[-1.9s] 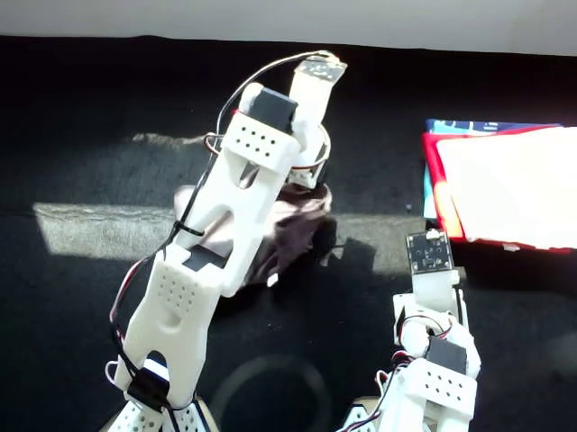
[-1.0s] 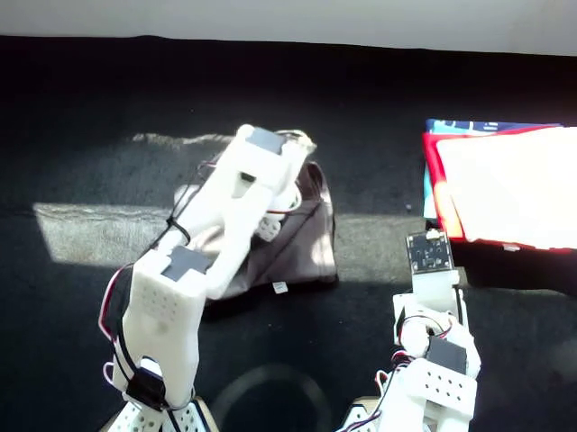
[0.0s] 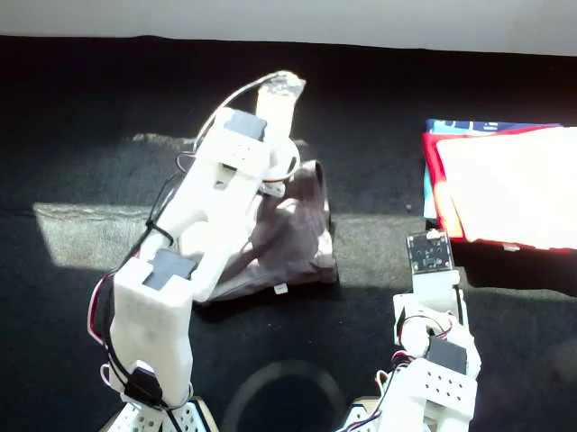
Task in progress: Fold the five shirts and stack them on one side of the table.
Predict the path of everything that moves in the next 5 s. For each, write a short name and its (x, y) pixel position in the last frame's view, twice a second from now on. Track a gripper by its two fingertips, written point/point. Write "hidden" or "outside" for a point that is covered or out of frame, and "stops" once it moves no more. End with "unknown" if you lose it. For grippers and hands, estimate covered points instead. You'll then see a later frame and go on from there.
left gripper: (253, 203)/(259, 205) (225, 194)/(230, 195) (190, 195)/(204, 198) (176, 206)/(183, 207) (164, 208)/(171, 209) (141, 222)/(156, 224) (139, 254)/(162, 257) (176, 287)/(191, 290) (188, 290)/(194, 292) stops
right gripper: (417, 336)/(425, 335) (417, 336)/(425, 335) (397, 313)/(404, 312) (346, 272)/(353, 269) (321, 257)/(327, 254) (323, 233)/(330, 229) (311, 190)/(323, 186) (289, 161)/(311, 155) (287, 167)/(304, 162) (313, 173)/(330, 168) (287, 188)/(298, 184)

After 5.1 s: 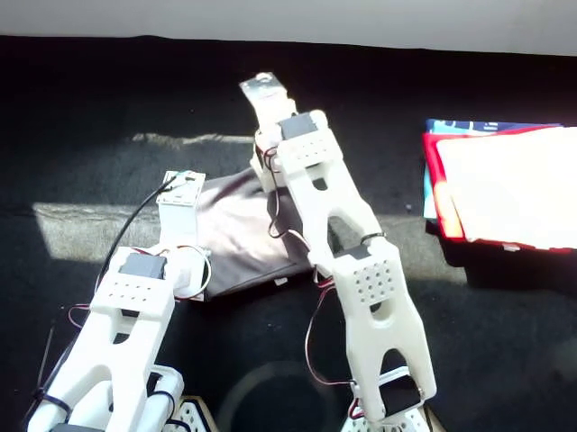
grey shirt: (250, 227) (250, 226) (251, 226) (251, 226) (251, 227) (252, 229) (254, 231) (311, 209) (419, 171) (518, 166) (509, 176)
left gripper: (188, 290)/(194, 292) (188, 290)/(194, 292) (184, 285)/(191, 287) (146, 273)/(153, 273) (96, 265)/(103, 263) (97, 269)/(104, 267) stops
right gripper: (279, 192)/(288, 188) (292, 183)/(300, 180) (304, 172)/(312, 169) (307, 175)/(324, 172) (295, 198)/(323, 195) (288, 209)/(307, 206) (281, 220)/(291, 218) (323, 208)/(330, 206) (406, 180)/(413, 178) (518, 177)/(525, 176) (537, 173)/(544, 173)

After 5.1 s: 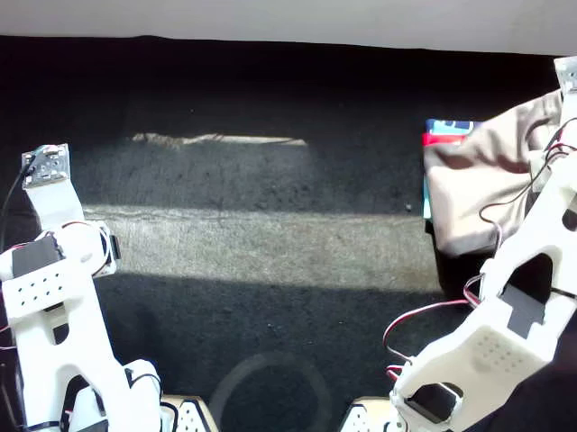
grey shirt: (508, 178) (507, 184) (507, 190) stops
left gripper: (97, 271)/(105, 269) (97, 271)/(105, 269) (97, 271)/(105, 269) (97, 271)/(105, 269) (95, 267)/(102, 265) (95, 251)/(102, 250) (93, 289)/(100, 288) (122, 328)/(129, 328) (141, 338)/(148, 339) (148, 341)/(155, 342) (147, 342)/(155, 341)
right gripper: (541, 172)/(548, 173) (541, 168)/(558, 170) (541, 165)/(567, 167) (560, 171)/(573, 175) (570, 176)/(575, 180) (568, 198)/(575, 202) (469, 275)/(478, 276) (417, 327)/(425, 329) (406, 340)/(413, 342) (402, 344)/(409, 346) (402, 344)/(409, 346)

